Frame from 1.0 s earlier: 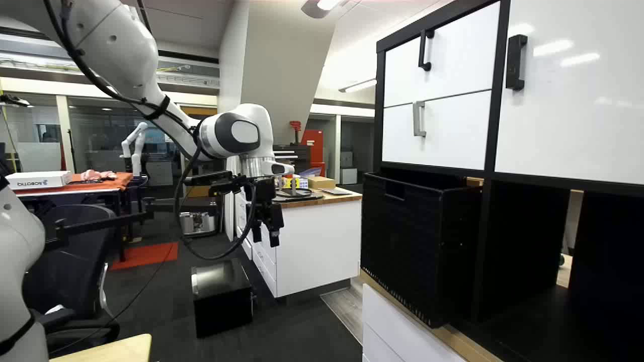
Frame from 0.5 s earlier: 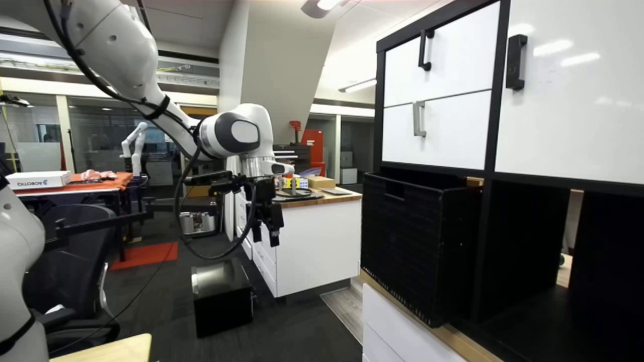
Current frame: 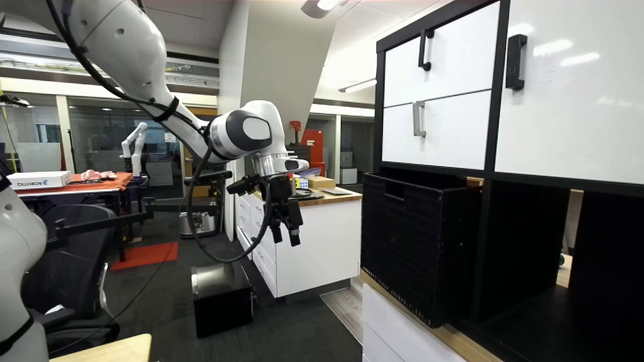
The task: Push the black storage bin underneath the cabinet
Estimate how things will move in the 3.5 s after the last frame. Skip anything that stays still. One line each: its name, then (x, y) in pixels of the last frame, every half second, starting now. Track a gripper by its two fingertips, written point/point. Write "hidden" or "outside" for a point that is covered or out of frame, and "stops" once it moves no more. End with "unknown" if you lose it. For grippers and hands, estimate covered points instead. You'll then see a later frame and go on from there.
robot gripper: (278, 241)/(296, 244) (322, 238)/(337, 243) (357, 237)/(371, 238) (382, 230)/(398, 232) (394, 228)/(411, 231) (396, 228)/(414, 231) (371, 225)/(389, 230) (344, 218)/(363, 225)

